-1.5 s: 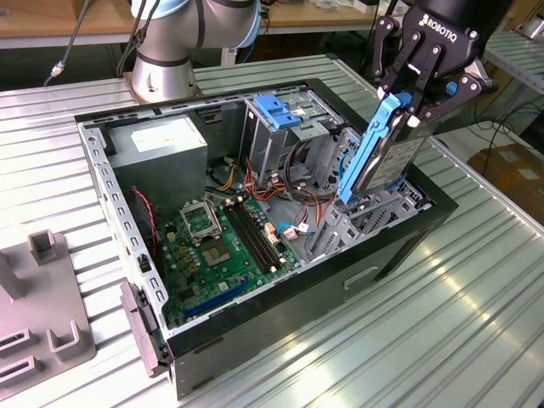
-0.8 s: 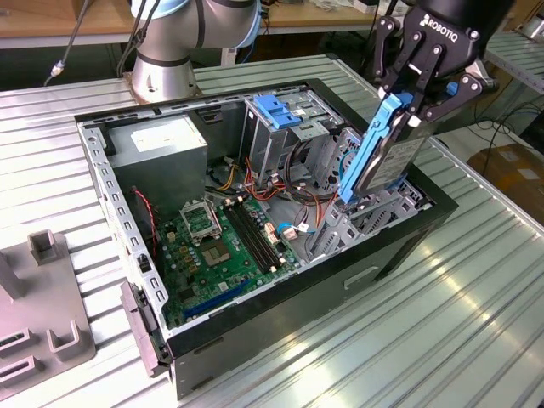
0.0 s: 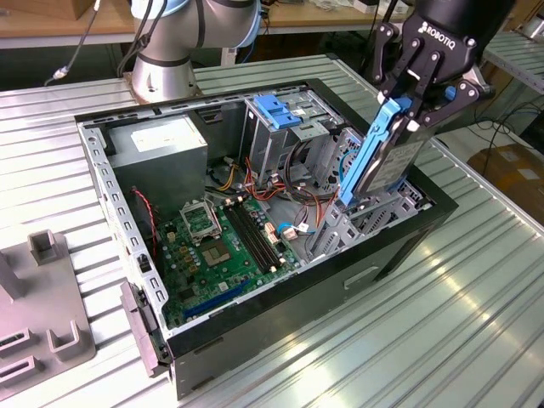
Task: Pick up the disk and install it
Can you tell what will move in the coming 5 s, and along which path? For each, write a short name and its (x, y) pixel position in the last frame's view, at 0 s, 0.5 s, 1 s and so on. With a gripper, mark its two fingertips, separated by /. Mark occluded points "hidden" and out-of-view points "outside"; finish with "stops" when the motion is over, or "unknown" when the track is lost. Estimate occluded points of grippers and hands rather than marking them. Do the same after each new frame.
hard disk in blue caddy: (393, 148) (392, 150) (391, 152) (390, 155) (389, 157) (388, 159) (386, 162) (383, 167) (381, 173) (378, 178) (375, 183)
gripper: (383, 125)/(398, 140) (381, 128)/(396, 142) (382, 129)/(397, 144) (382, 131)/(397, 146) (381, 133)/(396, 148) (379, 136)/(394, 150) (378, 138)/(393, 153) (375, 144)/(390, 158) (371, 150)/(386, 165) (368, 156)/(382, 171) (366, 162)/(379, 176)

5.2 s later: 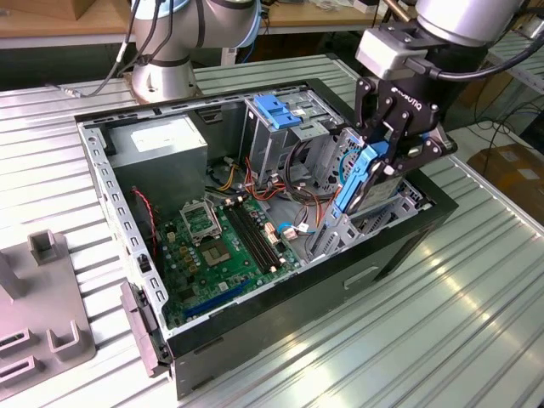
hard disk in blue caddy: (374, 185) (367, 196) (361, 207) (354, 218) stops
gripper: (365, 164)/(378, 179) (363, 169)/(376, 183) (363, 169)/(376, 183) (362, 167)/(378, 185) (367, 174)/(372, 179) (370, 176)/(370, 177) (370, 177)/(370, 177) (370, 177)/(370, 177) (371, 177)/(371, 177) (378, 174)/(378, 174) (387, 170)/(388, 170)

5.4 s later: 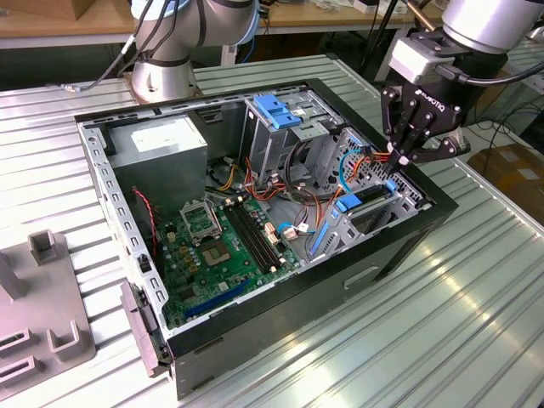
gripper: (392, 169)/(392, 169) (394, 168)/(394, 168) (395, 168)/(395, 168) (396, 168)/(396, 169) (396, 169)/(396, 169) (397, 169)/(397, 169) (404, 165)/(404, 166) stops

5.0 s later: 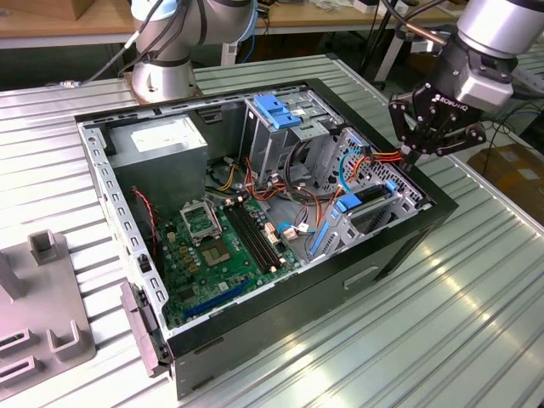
gripper: (406, 164)/(406, 164) (406, 165)/(406, 165) (406, 165)/(406, 165) (406, 164)/(406, 164) (406, 161)/(406, 161) (405, 160)/(405, 160) (405, 161)/(405, 161) (405, 158)/(405, 158) (407, 154)/(407, 154) (398, 148)/(406, 149) (399, 149)/(408, 150)

